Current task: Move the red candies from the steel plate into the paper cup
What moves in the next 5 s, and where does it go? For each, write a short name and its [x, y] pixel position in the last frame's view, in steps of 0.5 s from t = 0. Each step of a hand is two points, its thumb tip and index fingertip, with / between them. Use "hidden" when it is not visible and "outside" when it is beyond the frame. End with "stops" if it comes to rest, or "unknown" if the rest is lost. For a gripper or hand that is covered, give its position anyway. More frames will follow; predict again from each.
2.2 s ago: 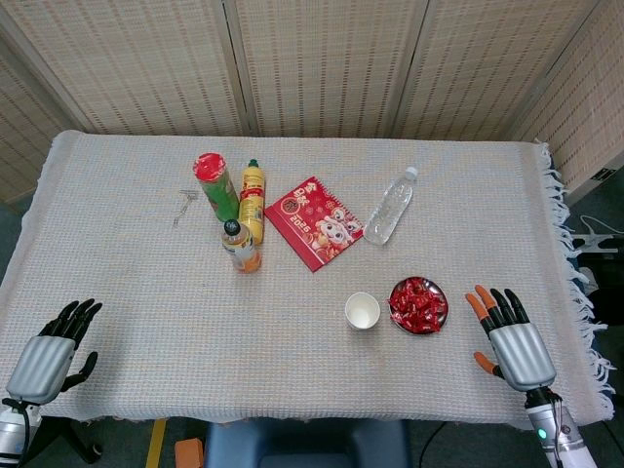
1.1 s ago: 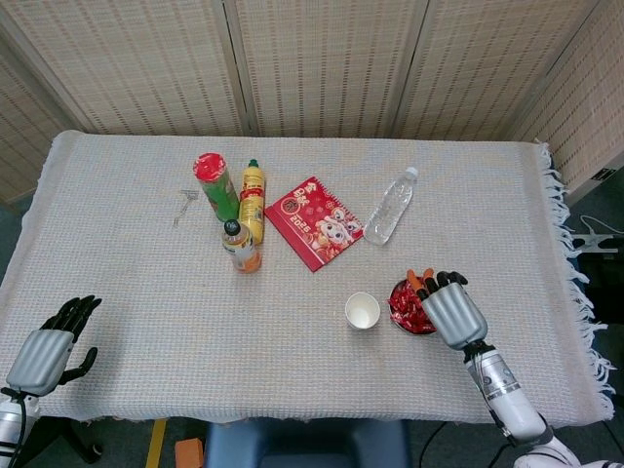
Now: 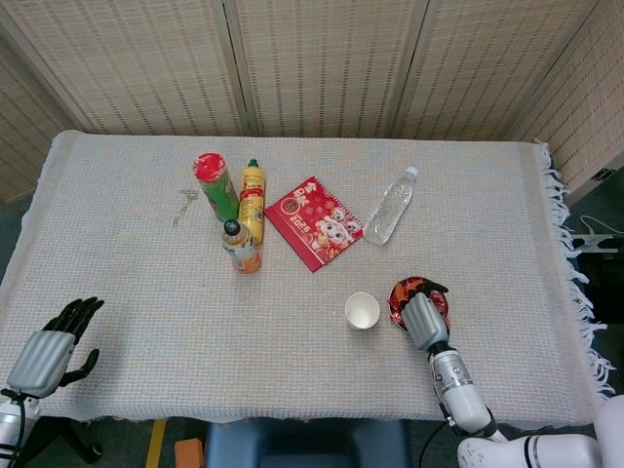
red wrapped candy: [437, 303] [437, 303] [438, 305] [440, 307] [443, 308] [448, 311] [453, 318] stops
left robot hand: [97, 350]/[103, 301] [95, 350]/[101, 301] [92, 349]/[98, 301] [87, 347]/[93, 298] [84, 345]/[90, 297] [83, 344]/[88, 298] [81, 345]/[88, 299] stops
right robot hand: [448, 321]/[398, 287] [448, 319]/[400, 287] [446, 316]/[400, 288] [446, 315]/[404, 292] [445, 314]/[409, 296] [443, 313]/[412, 301] [442, 310]/[416, 303] [440, 308]/[417, 303] [439, 308]/[417, 303] [439, 305]/[417, 300] [436, 301]/[411, 293]

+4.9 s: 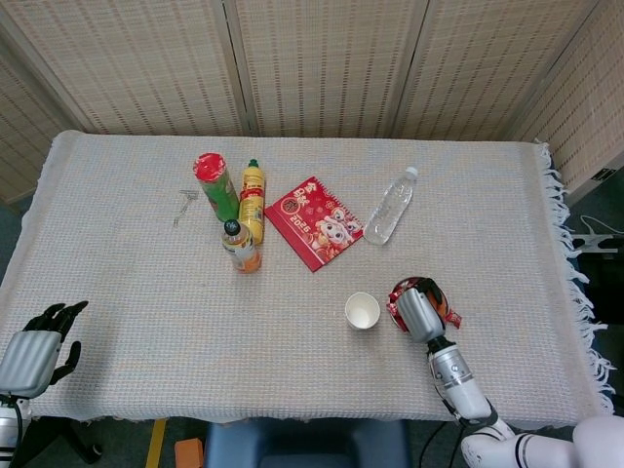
red wrapped candy: [397, 297] hidden hidden hidden hidden [385, 301] stops
right robot hand: [442, 300]/[417, 293] [413, 301]/[386, 291] [386, 303]/[359, 294] [381, 304]/[354, 295] [385, 305]/[349, 284] [434, 302]/[370, 265] [452, 316]/[395, 289] [452, 324]/[408, 291] [445, 327]/[401, 293] [445, 322]/[396, 294] [445, 320]/[400, 292]

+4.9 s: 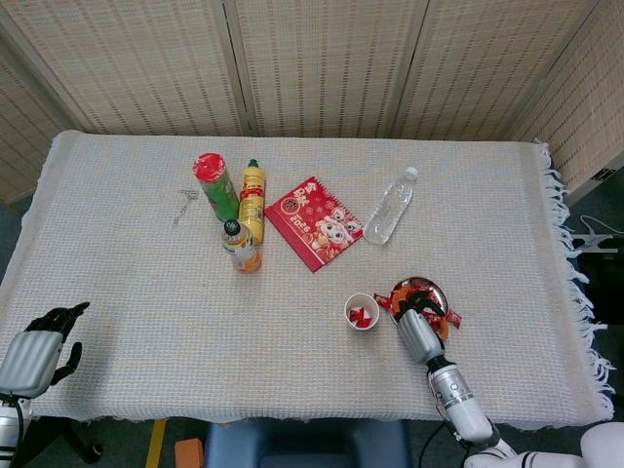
left robot hand: [78, 343]/[89, 303] [76, 343]/[86, 303] [74, 342]/[84, 301] [72, 341]/[83, 301] [68, 340]/[82, 303] stops
right robot hand: [445, 321]/[399, 292] [446, 319]/[404, 292] [444, 315]/[409, 301] [440, 313]/[412, 305] [437, 310]/[414, 306] [438, 311]/[415, 306] [436, 305]/[413, 300] [424, 300]/[396, 291] [398, 303]/[365, 290] [381, 306]/[347, 296] [377, 308]/[342, 298]

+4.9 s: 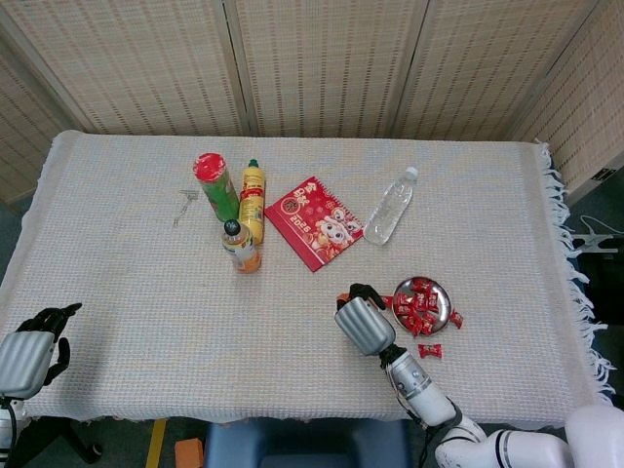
right robot hand: [376, 308]/[342, 298] [378, 309]/[339, 294] [409, 301]/[356, 272] [455, 312]/[398, 279] [453, 311]/[400, 283] [449, 309]/[404, 285] [447, 307]/[409, 285] [446, 306]/[414, 293] [442, 305]/[418, 299] stops

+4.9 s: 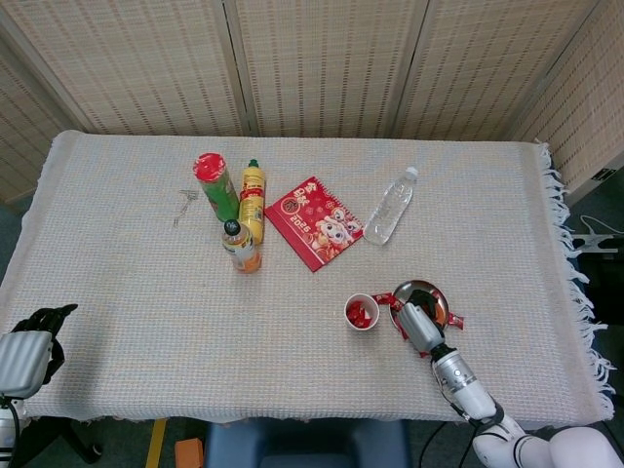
right robot hand: [439, 306]/[418, 302] [439, 300]/[416, 296] [414, 299]/[387, 291] [378, 303]/[351, 294] [367, 306]/[340, 299] [372, 308]/[346, 300] [372, 311]/[346, 301] [374, 316]/[336, 298] [384, 322]/[330, 288] [402, 332]/[360, 289] [430, 354]/[414, 333]

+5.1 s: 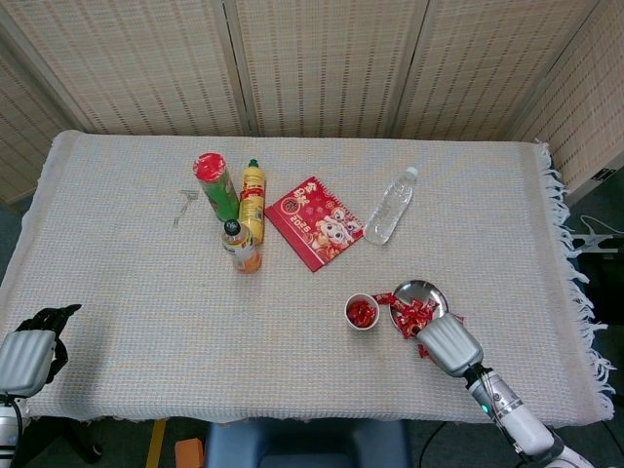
red wrapped candy: [430, 351] [430, 351] [430, 351] [426, 350] [390, 329] [355, 316] [362, 313] stops
right robot hand: [431, 355]/[415, 334] [433, 356]/[423, 340] [430, 356]/[424, 343] [427, 354]/[422, 343] [393, 336]/[385, 320] [362, 323]/[351, 300] [371, 324]/[351, 289] [409, 303]/[397, 275] [394, 307]/[384, 283] [385, 307]/[377, 287] [382, 304]/[375, 289]

